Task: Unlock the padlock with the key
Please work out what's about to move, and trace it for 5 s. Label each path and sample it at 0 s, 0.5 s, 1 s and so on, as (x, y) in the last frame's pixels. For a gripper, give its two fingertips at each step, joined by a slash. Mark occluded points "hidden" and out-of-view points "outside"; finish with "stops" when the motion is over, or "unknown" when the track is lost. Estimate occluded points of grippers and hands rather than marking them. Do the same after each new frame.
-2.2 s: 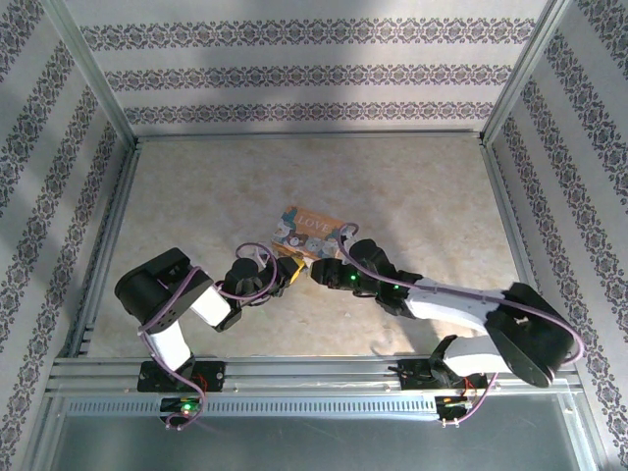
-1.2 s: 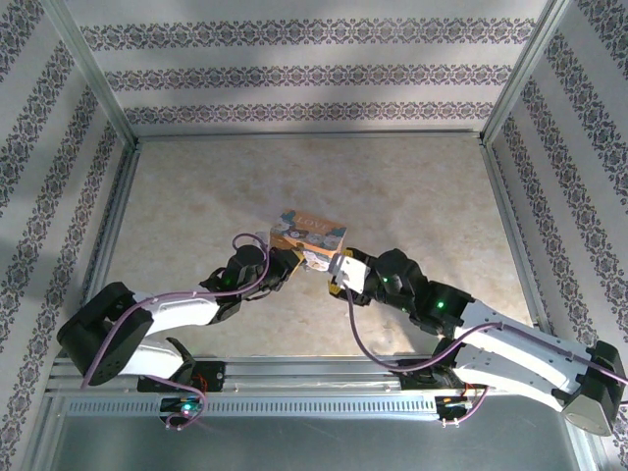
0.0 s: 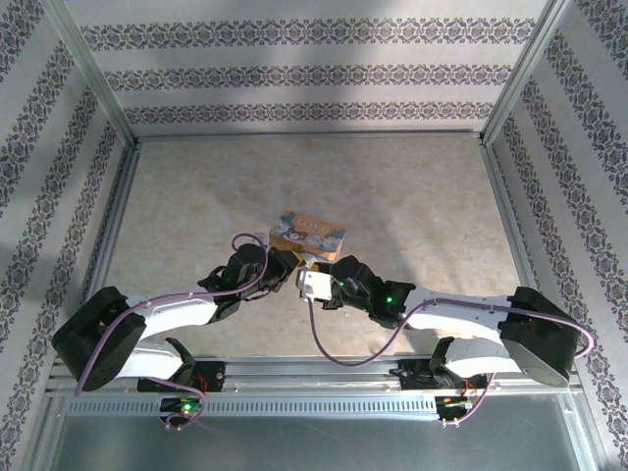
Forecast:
small blue padlock: (299, 265) (299, 265) hidden hidden hidden hidden hidden hidden hidden (295, 267) (285, 270)
small silver key on ring: (303, 269) hidden hidden hidden hidden hidden hidden hidden hidden (299, 273) (286, 278)
robot's left gripper: (299, 260)/(299, 259) (299, 260)/(299, 259) (299, 260)/(299, 259) (299, 260)/(299, 258) (297, 258)/(298, 257) (297, 258)/(298, 257) (297, 257)/(298, 256) (294, 258)/(295, 257) (296, 259)/(297, 258) (292, 263)/(293, 262) (275, 268)/(276, 267)
robot's right gripper: (309, 284)/(312, 270) (304, 279)/(306, 267) (302, 275)/(304, 267) (303, 271)/(304, 267) (303, 267)/(303, 267) (303, 266)/(303, 266) (302, 265)/(302, 265) (299, 266)/(299, 266) (296, 273)/(305, 263) (314, 263)/(332, 246) (306, 249)/(324, 241)

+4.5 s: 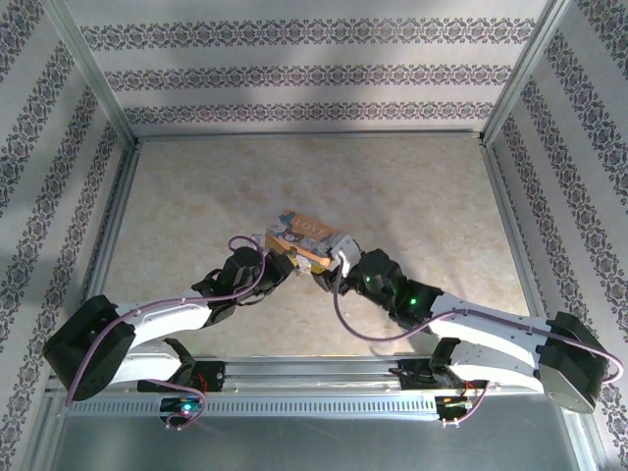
orange LOVE tin box: (304, 242) (298, 246) (292, 249) (290, 249) (290, 249) (291, 249) (292, 249) (292, 249) (296, 247) (300, 245) (300, 244)
small blue padlock: (295, 267) (285, 270) (274, 274) (273, 276) (277, 276) (276, 276) (276, 276) (276, 276) (288, 275) (302, 274) (303, 273)
small silver key on ring: (299, 273) (286, 278) (273, 283) (274, 284) (278, 285) (278, 284) (278, 284) (278, 284) (286, 282) (295, 281) (296, 281)
robot's left gripper: (292, 263)/(293, 262) (275, 268)/(276, 267) (269, 269)/(270, 269) (270, 274)/(272, 274) (273, 276)/(278, 275) (254, 266)/(272, 265) (229, 235)/(254, 228) (259, 226)/(276, 220) (263, 239)/(279, 234) (271, 259)/(288, 254) (261, 251)/(280, 247)
robot's right gripper: (314, 264)/(332, 247) (307, 249)/(325, 241) (288, 249)/(303, 248) (287, 249)/(302, 248) (288, 248)/(302, 248) (293, 250)/(310, 249) (319, 254)/(345, 256) (305, 270)/(328, 276) (303, 252)/(324, 261) (308, 224)/(327, 232) (329, 220)/(348, 227)

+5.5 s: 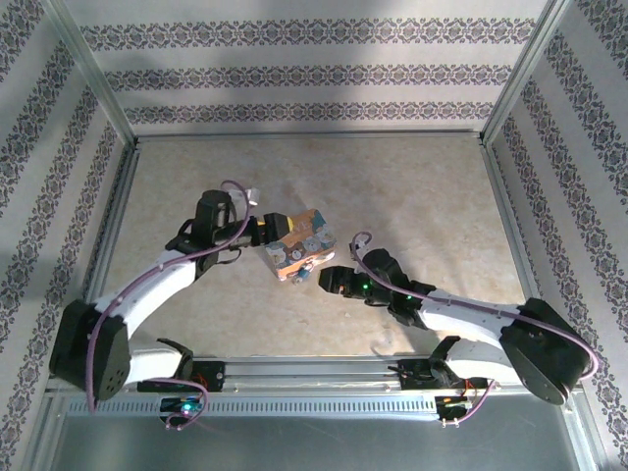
robot's left gripper: (274, 228)/(291, 225) (288, 232)/(304, 227) stops
robot's right gripper: (319, 275)/(333, 278) (308, 278)/(320, 281) (302, 273)/(312, 276) (300, 271)/(309, 274) (298, 270)/(308, 272) (302, 265)/(313, 267) (301, 266)/(311, 267) (299, 271)/(307, 273) (311, 272)/(313, 272) (318, 269)/(319, 270) (319, 267)/(323, 267)

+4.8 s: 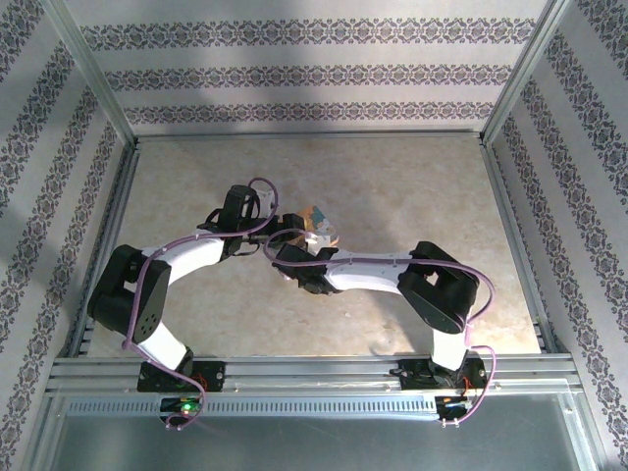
small blue padlock: hidden hidden hidden (319, 267) (319, 267) (318, 267) (318, 267) (314, 267) (310, 267) stops
small silver key on ring: hidden hidden hidden (322, 276) (322, 276) (320, 276) (319, 277) (313, 276) (307, 275) (301, 274) (300, 274)
robot's right gripper: (321, 269)/(321, 269) (314, 270)/(325, 269) (307, 273)/(335, 268) (341, 258)/(356, 260) (334, 260)/(341, 263) (323, 264)/(328, 265) (318, 267)/(320, 268) (311, 262)/(313, 262) (320, 262)/(328, 264) (311, 260)/(321, 261) (303, 259)/(312, 260)

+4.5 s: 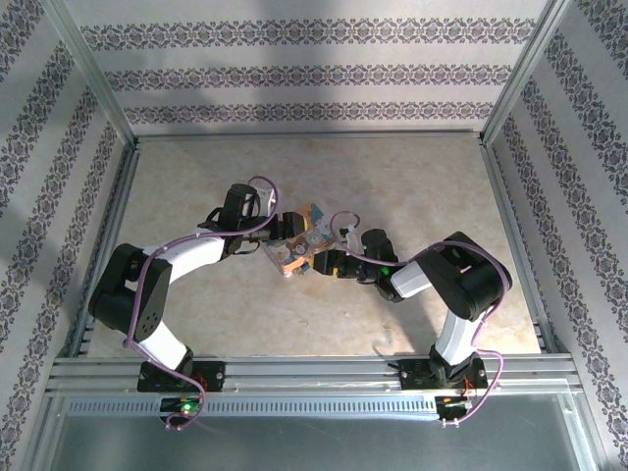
small blue padlock: (306, 267) (305, 268) (304, 269) (311, 273) (308, 275) (307, 275) (310, 270) (318, 259) (342, 252) (366, 245) (373, 265)
small silver key on ring: (301, 274) (300, 274) (299, 275) (311, 282) (305, 283) (302, 283) (303, 276) (310, 263) (336, 257) (362, 251) (370, 272)
robot's left gripper: (290, 229)/(306, 226) (290, 229)/(306, 226) (290, 229)/(306, 226) (290, 229)/(306, 226) (290, 229)/(306, 226) (290, 229)/(306, 226) (288, 230)/(304, 228) (288, 229)/(304, 227) (280, 234)/(298, 230) (244, 232)/(267, 229) (218, 246)/(246, 242)
robot's right gripper: (311, 260)/(321, 261) (303, 259)/(312, 260) (305, 260)/(312, 260) (306, 262)/(310, 262) (306, 267)/(310, 267) (309, 267)/(309, 267) (313, 261)/(314, 261) (323, 252)/(323, 253) (343, 244)/(343, 244) (372, 231)/(372, 231) (377, 262)/(378, 262)

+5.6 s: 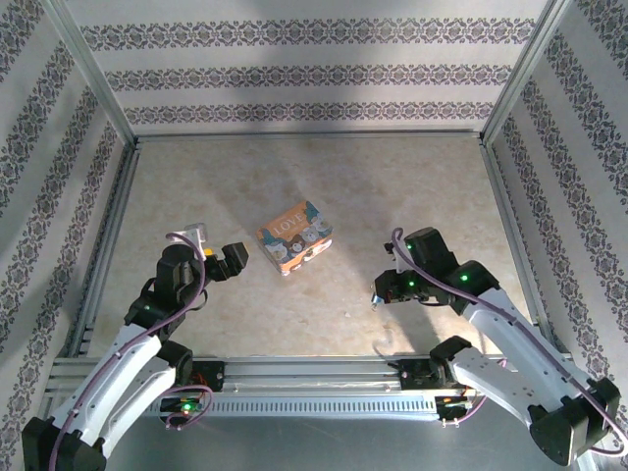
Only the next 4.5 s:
small blue padlock: (376, 298) (367, 310) (354, 314) (346, 316) stops
small silver key on ring: (374, 306) (365, 317) (352, 316) (344, 309) (341, 307) (339, 304) stops
robot's left gripper: (212, 250)/(242, 245) (210, 250)/(240, 245) (209, 252)/(240, 246) (208, 252)/(240, 247) (208, 252)/(239, 247) (206, 251)/(238, 246) (199, 248)/(232, 244) (174, 252)/(209, 245) (159, 258)/(197, 249) (159, 253)/(198, 245)
robot's right gripper: (376, 288)/(376, 288) (366, 300)/(366, 300) (352, 305)/(352, 305) (341, 307)/(342, 307) (339, 305)/(339, 305) (338, 299)/(349, 298) (351, 264)/(373, 261) (390, 240)/(423, 240) (410, 232)/(446, 234) (418, 232)/(453, 237)

